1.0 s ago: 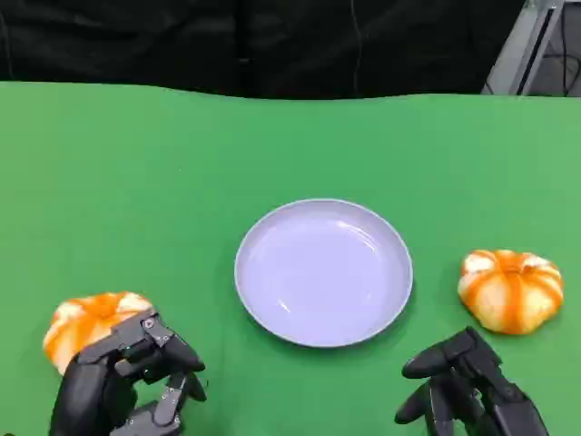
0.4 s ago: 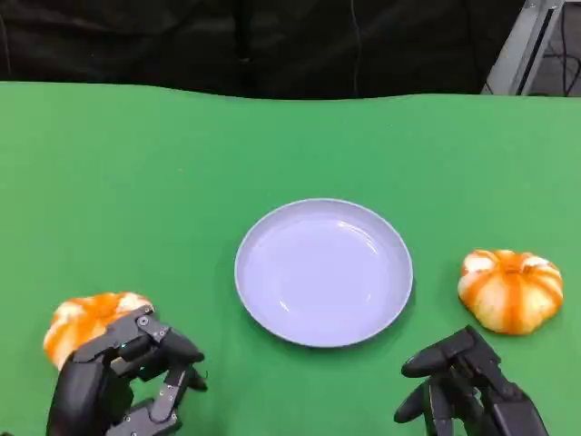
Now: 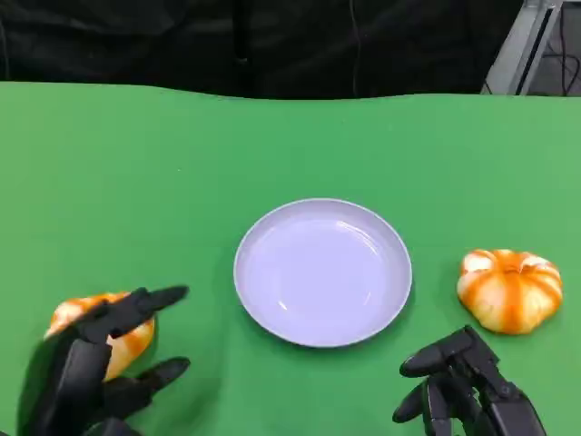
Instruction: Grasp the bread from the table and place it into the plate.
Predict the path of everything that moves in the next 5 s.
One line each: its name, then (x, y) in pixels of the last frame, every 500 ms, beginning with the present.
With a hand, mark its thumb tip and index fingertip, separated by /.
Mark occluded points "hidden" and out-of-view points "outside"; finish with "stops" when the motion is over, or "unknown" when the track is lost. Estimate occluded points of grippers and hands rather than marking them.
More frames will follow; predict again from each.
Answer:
orange-striped bread roll: (100, 334) (100, 334) (100, 331) (102, 327) (106, 323) (136, 306) (197, 281) (257, 256) (305, 279) (310, 288) (310, 288)
left robot hand: (187, 362)/(185, 290) (145, 359)/(134, 255) (136, 360)/(129, 272) (136, 355)/(134, 280) (144, 349)/(145, 295) (184, 328)/(182, 298) (240, 304)/(242, 277) (297, 279)/(302, 257) (317, 301)/(338, 215) (277, 332)/(326, 228) (264, 321)/(274, 210)

